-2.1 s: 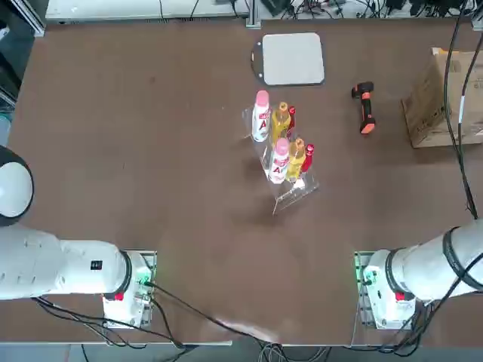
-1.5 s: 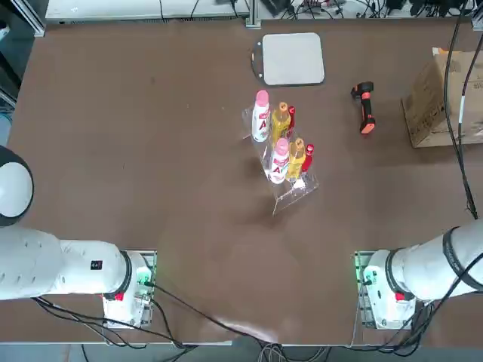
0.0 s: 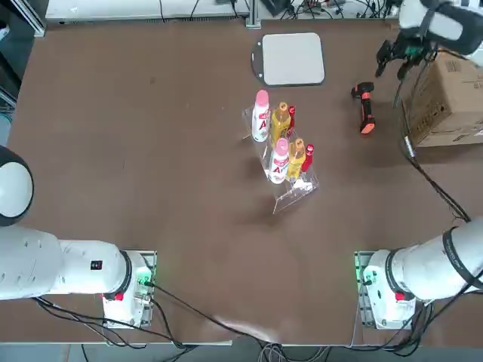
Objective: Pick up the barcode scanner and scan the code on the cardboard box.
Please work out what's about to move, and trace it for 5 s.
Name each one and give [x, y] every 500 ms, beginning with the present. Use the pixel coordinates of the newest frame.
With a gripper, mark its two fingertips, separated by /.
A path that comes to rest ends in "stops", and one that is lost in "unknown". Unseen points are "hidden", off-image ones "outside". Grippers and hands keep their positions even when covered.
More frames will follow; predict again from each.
right gripper: [377, 76]/[400, 79] [373, 84]/[394, 86] [369, 86]/[390, 88] [367, 81]/[388, 83] [363, 75]/[383, 74] [358, 73]/[378, 72] [357, 76]/[378, 75] [357, 88]/[376, 88] [354, 101]/[373, 100] [353, 108]/[373, 107] [354, 108]/[373, 107]

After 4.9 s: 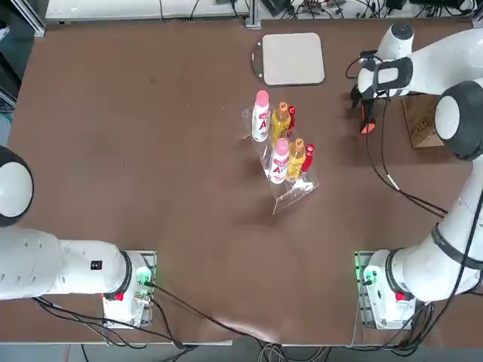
black and orange barcode scanner: [365, 107] [365, 107] [365, 107] [368, 104] [380, 91] [392, 78] [419, 75] [449, 76] [472, 76] stops
right gripper: [353, 108]/[373, 107] [355, 108]/[373, 106] [358, 108]/[371, 106] [361, 105]/[374, 103] [373, 92]/[387, 90] [384, 79]/[399, 77] [409, 77]/[426, 76] [439, 80]/[458, 79] [461, 81]/[481, 80] [461, 78]/[480, 77] [460, 77]/[480, 77]

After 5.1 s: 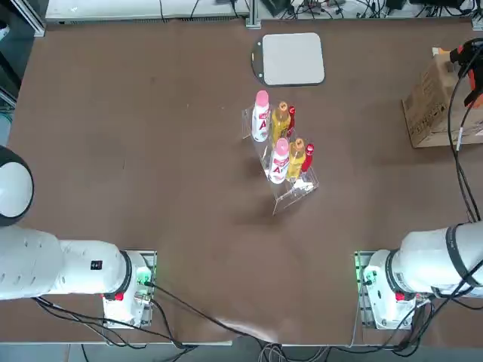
black and orange barcode scanner: [471, 73] [472, 74] [472, 72] [468, 68] [460, 63] [442, 63] [417, 72] [396, 89] [378, 109] [375, 114] [372, 118]
right gripper: [460, 77]/[480, 77] [462, 78]/[481, 78] [461, 77]/[481, 77] [458, 72]/[477, 73] [450, 67]/[469, 68] [430, 67]/[449, 68] [407, 75]/[424, 77] [387, 93]/[402, 93] [371, 111]/[384, 110] [368, 115]/[381, 113] [365, 118]/[378, 117]

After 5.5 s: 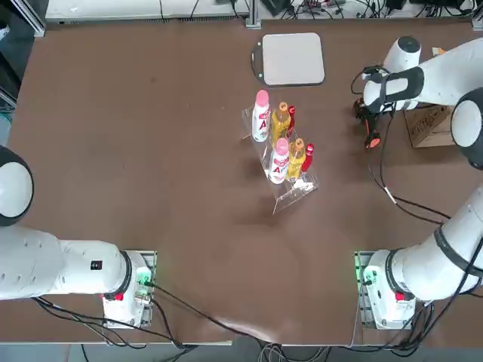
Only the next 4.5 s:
right gripper: [362, 122]/[375, 120] [361, 124]/[375, 121] [359, 124]/[377, 121] [357, 124]/[378, 121] [357, 118]/[378, 115] [364, 101]/[385, 99] [379, 74]/[400, 72] [413, 29]/[438, 29] outside outside

